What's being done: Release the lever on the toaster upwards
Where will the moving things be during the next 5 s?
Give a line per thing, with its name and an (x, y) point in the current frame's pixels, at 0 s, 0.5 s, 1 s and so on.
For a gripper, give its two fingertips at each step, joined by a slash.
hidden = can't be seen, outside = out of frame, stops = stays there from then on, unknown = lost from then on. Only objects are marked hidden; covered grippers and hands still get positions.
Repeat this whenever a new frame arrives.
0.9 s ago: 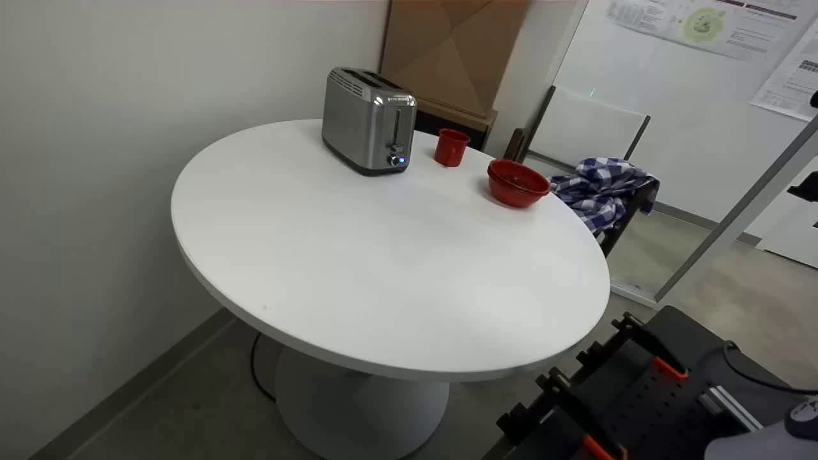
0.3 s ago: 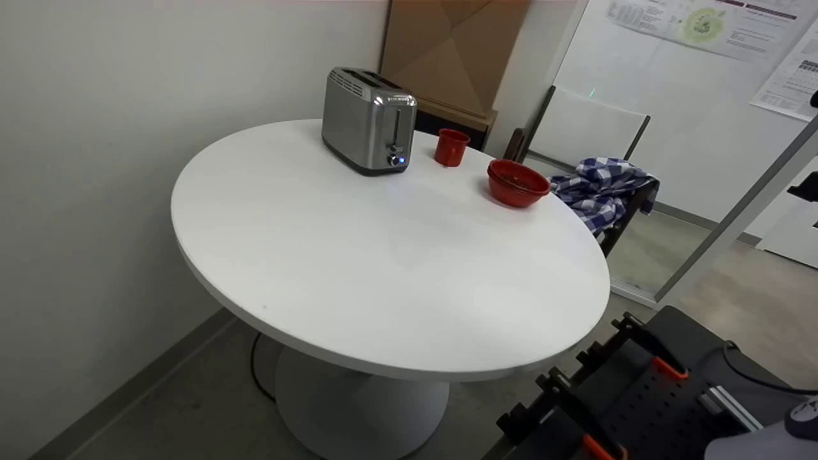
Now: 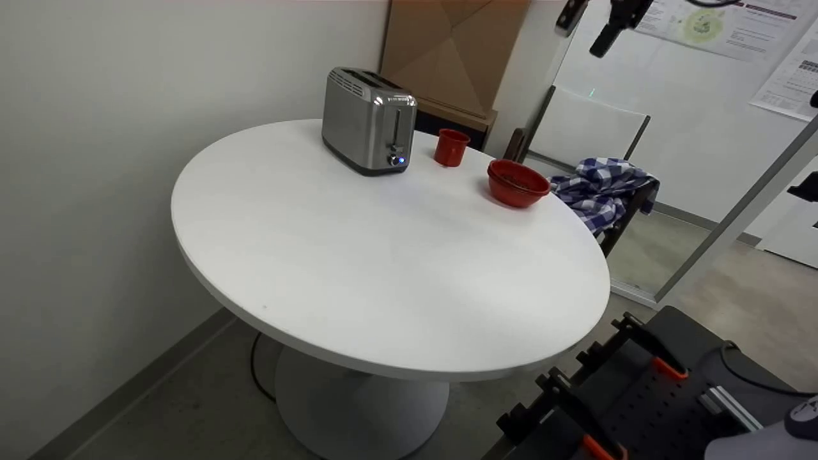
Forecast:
toaster lever: (395, 148) (395, 148) (395, 148) (395, 148) (395, 148) (395, 148) (395, 148) (395, 148) (400, 131) (403, 120) (403, 120)
gripper: (594, 50)/(562, 31) (558, 123)/(529, 127) (522, 147)/(496, 159) (490, 163)/(463, 173) (466, 166)/(440, 175) (445, 160)/(420, 167) (433, 158)/(407, 164) (427, 157)/(400, 162) (422, 169)/(395, 170) (444, 160)/(415, 153) (488, 147)/(461, 144)

